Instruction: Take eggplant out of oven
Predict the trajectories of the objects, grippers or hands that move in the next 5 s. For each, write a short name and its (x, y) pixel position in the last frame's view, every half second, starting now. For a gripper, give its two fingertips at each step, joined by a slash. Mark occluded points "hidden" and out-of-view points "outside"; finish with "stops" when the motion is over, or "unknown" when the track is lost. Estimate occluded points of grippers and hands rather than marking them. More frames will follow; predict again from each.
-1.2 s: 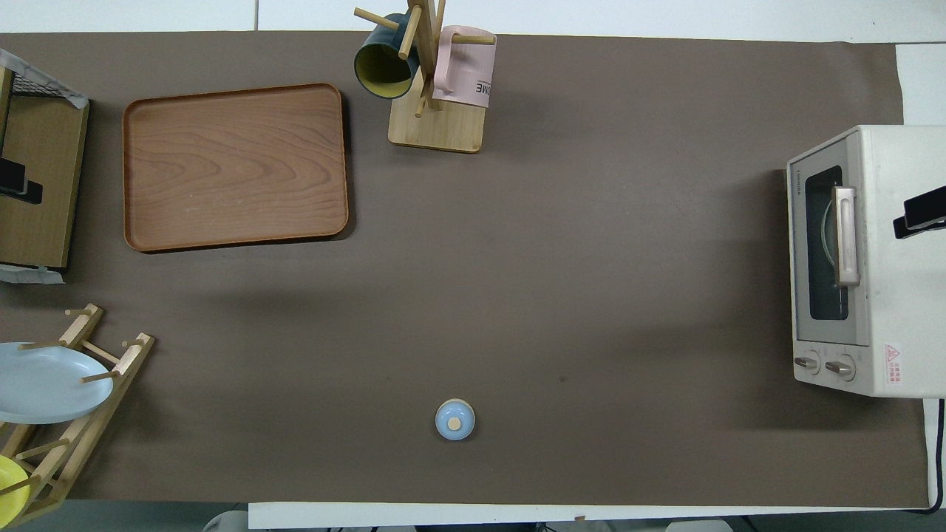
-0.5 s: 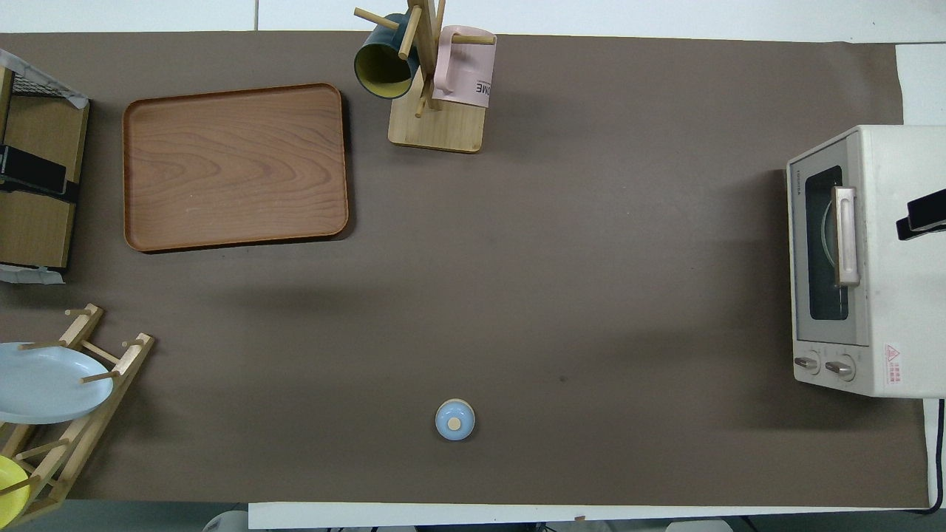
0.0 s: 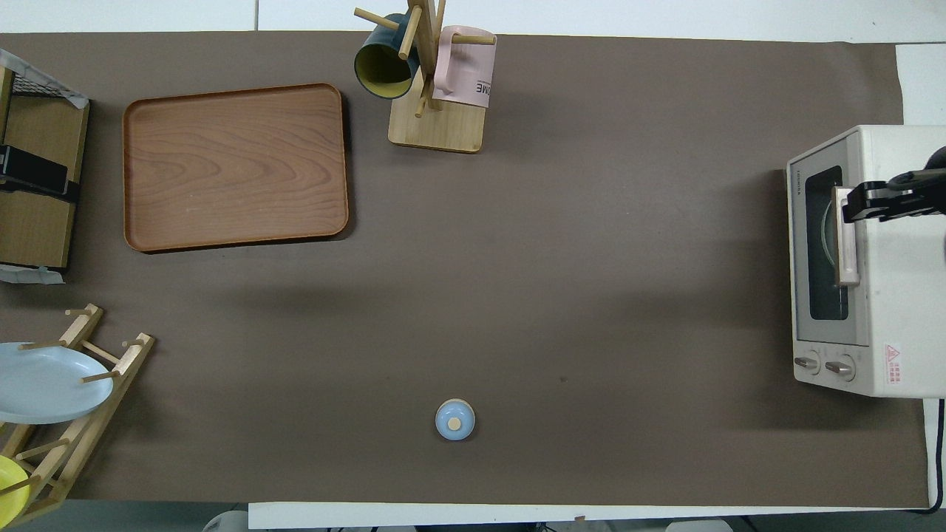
toaster oven door: (828, 241) (828, 241) (828, 241) (808, 242) (766, 247) (745, 251) stops
robot's left gripper: (67, 193)/outside (95, 194)/(18, 189) (97, 194)/(19, 188) (117, 189)/(38, 191) (110, 188)/(30, 192) (109, 188)/(30, 192) (91, 186)/(11, 193) (82, 186)/(3, 194) stops
robot's right gripper: (878, 213)/(844, 214) (837, 238)/(836, 238) (848, 238)/(847, 239) (831, 239)/(830, 239) (712, 225)/(712, 225) (661, 217)/(659, 217) (802, 214)/(764, 211) (790, 219)/(754, 218) (773, 225)/(748, 224) (704, 221)/(701, 221) (499, 249)/(497, 248)

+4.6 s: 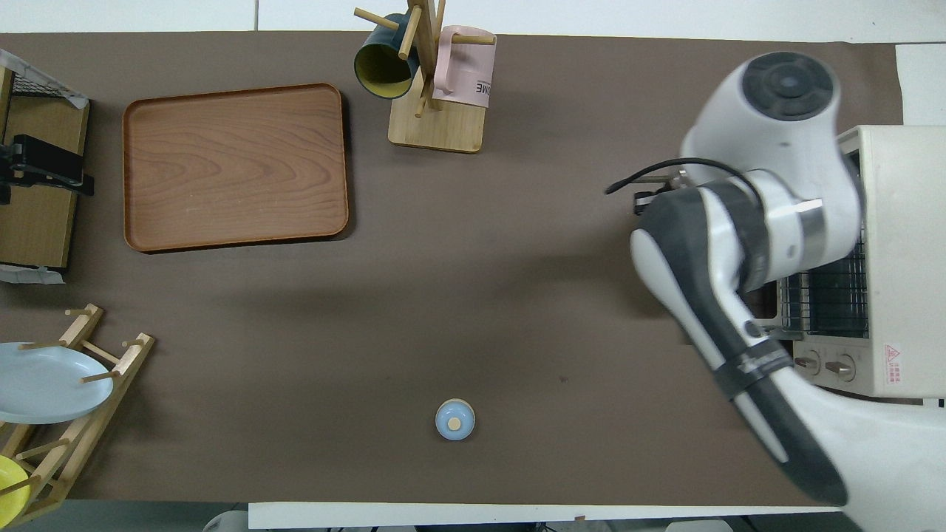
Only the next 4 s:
toaster oven door: (745, 251) (745, 251) (745, 251) (745, 251) (745, 251) (746, 251) (774, 247) (828, 241) (828, 241)
dark purple eggplant: hidden hidden (470, 270) (470, 270) (470, 270) (440, 252) (327, 197) (228, 166) (228, 166)
robot's left gripper: (82, 186)/(2, 194) (82, 186)/(2, 194) (82, 186)/(2, 194) (270, 194)/(205, 205) (479, 259)/(428, 267) (480, 250)/(460, 254) (288, 167)/(268, 171) (229, 150)/(208, 150) (167, 156)/(103, 159)
robot's right gripper: (659, 223)/(657, 223) (464, 247)/(462, 247) (420, 231)/(403, 223) (603, 212)/(585, 208) (664, 238)/(664, 238) (684, 238)/(683, 238) (733, 228)/(732, 228) (849, 213)/(830, 215) outside/(879, 215)

